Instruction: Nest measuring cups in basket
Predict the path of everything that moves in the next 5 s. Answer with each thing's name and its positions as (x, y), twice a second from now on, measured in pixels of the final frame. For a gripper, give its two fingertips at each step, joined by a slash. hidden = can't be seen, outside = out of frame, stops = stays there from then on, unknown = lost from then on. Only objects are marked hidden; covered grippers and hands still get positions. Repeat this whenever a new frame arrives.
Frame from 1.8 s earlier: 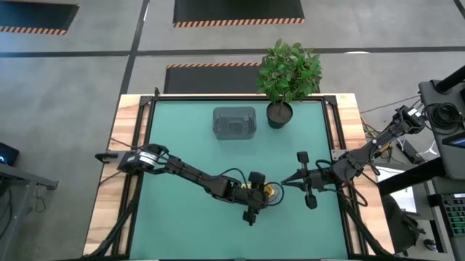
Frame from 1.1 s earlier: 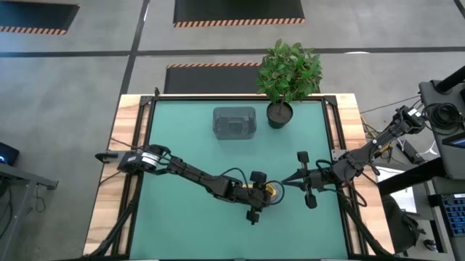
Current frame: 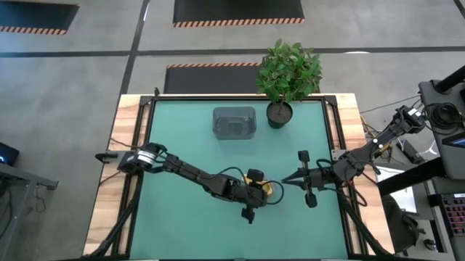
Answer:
robot's left gripper: (266, 193)/(265, 197) (266, 192)/(265, 196) (267, 197)/(265, 203) (268, 196)/(262, 207) (268, 200)/(262, 209) (263, 194)/(264, 203) (267, 195)/(265, 207) (269, 192)/(267, 202) (269, 192)/(267, 201) (269, 194)/(268, 198) (271, 194)/(271, 197)

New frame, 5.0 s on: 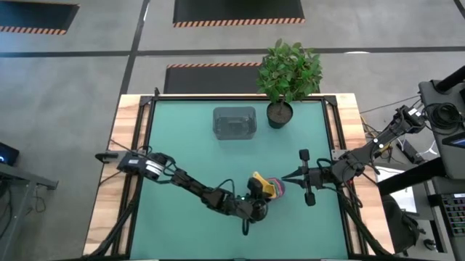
nested colorful measuring cups: (267, 186) (271, 187) (273, 187) (275, 187) stops
robot's left gripper: (271, 194)/(271, 197) (275, 194)/(274, 198) (275, 192)/(273, 200) (275, 194)/(272, 203) (271, 185)/(266, 197) (279, 185)/(273, 200) (282, 176)/(276, 192) (279, 176)/(273, 194) stops
robot's right gripper: (282, 179)/(282, 179) (282, 179)/(282, 179) (282, 180)/(282, 180) (280, 184)/(280, 184) (280, 183)/(280, 183) (283, 184)/(283, 184) (290, 182)/(290, 182) stops

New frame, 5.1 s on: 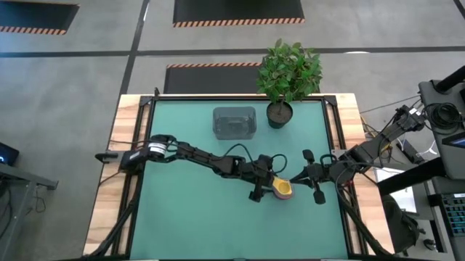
nested colorful measuring cups: (278, 186) (279, 187) (280, 188) (280, 190) (280, 190) (276, 184) (259, 157) (235, 120) (236, 120) (239, 119) (239, 130)
robot's left gripper: (277, 176)/(273, 190) (276, 179)/(274, 187) (276, 180)/(275, 186) (276, 180)/(275, 183) (275, 179)/(275, 180) (273, 176)/(273, 177) (250, 151)/(249, 152) (225, 115)/(225, 116) (226, 113)/(226, 114) (229, 112)/(229, 113) (229, 123)/(229, 124)
robot's right gripper: (291, 182)/(291, 182) (291, 182)/(291, 182) (291, 182)/(291, 182) (291, 182)/(291, 182) (291, 182)/(291, 182) (294, 179)/(294, 179) (296, 175)/(296, 175) (292, 176)/(292, 176) (291, 175)/(291, 175) (291, 174)/(291, 174) (273, 160)/(273, 160)

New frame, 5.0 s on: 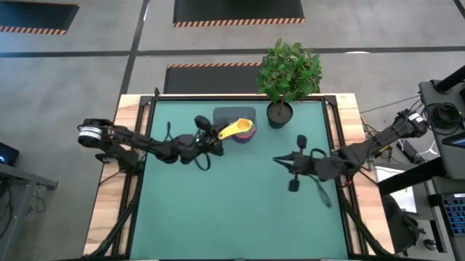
nested colorful measuring cups: (239, 130) (235, 142) (232, 154) (230, 160) (230, 164) (230, 168) (230, 170) stops
robot's left gripper: (229, 123)/(229, 124) (221, 144)/(222, 145) (223, 150)/(223, 150) (223, 149)/(223, 150) (224, 154)/(225, 155) (225, 157)/(225, 158) (226, 158)/(226, 160) (226, 158)/(226, 160) (226, 157)/(227, 161) (226, 156)/(227, 162) (224, 160)/(225, 167)
robot's right gripper: (273, 160)/(273, 160) (254, 167)/(254, 161) (242, 174)/(241, 154) (239, 172)/(238, 153) (239, 182)/(236, 161) (239, 180)/(236, 165) (239, 180)/(237, 173) (239, 180)/(237, 175) (239, 179)/(237, 174) (239, 180)/(238, 175) (237, 183)/(236, 178)

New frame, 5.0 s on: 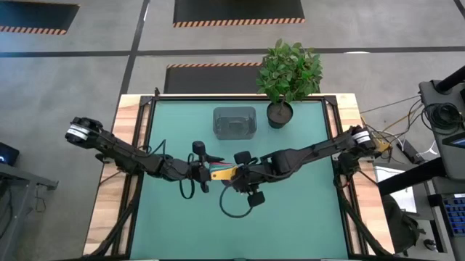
nested colorful measuring cups: (229, 173) (225, 174) (219, 176) (216, 178) (212, 178) stops
robot's left gripper: (224, 160)/(225, 167) (218, 163)/(218, 169) (212, 163)/(212, 169) (209, 160)/(211, 172) (202, 167)/(203, 181) (199, 170)/(200, 184) (189, 167)/(190, 182) (197, 178)/(196, 193) (212, 202)/(212, 203) (214, 204)/(214, 204) (199, 190)/(199, 190)
robot's right gripper: (237, 183)/(236, 178) (232, 180)/(232, 179) (223, 181)/(223, 180) (222, 183)/(221, 182) (219, 181)/(219, 180) (217, 183)/(217, 181) (217, 187)/(216, 181) (222, 183)/(221, 178) (239, 182)/(239, 182) stops

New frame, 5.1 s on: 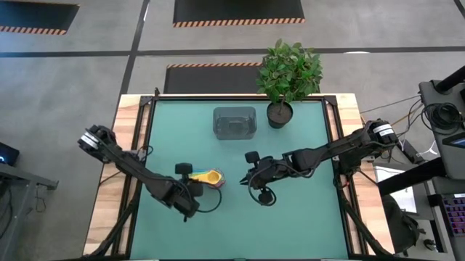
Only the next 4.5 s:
robot's left gripper: (196, 186)/(196, 186) (193, 188)/(193, 188) (194, 181)/(194, 181) (194, 179)/(194, 179) (196, 181)/(196, 181) (198, 185)/(198, 185) (193, 181)/(193, 181) (188, 182)/(188, 182) stops
robot's right gripper: (240, 182)/(240, 182) (240, 182)/(240, 182) (240, 182)/(240, 182) (240, 182)/(240, 182) (236, 183)/(236, 183) (226, 174)/(226, 174) (218, 168)/(224, 160) (214, 175)/(223, 164) (213, 177)/(220, 167) (212, 178)/(218, 171)

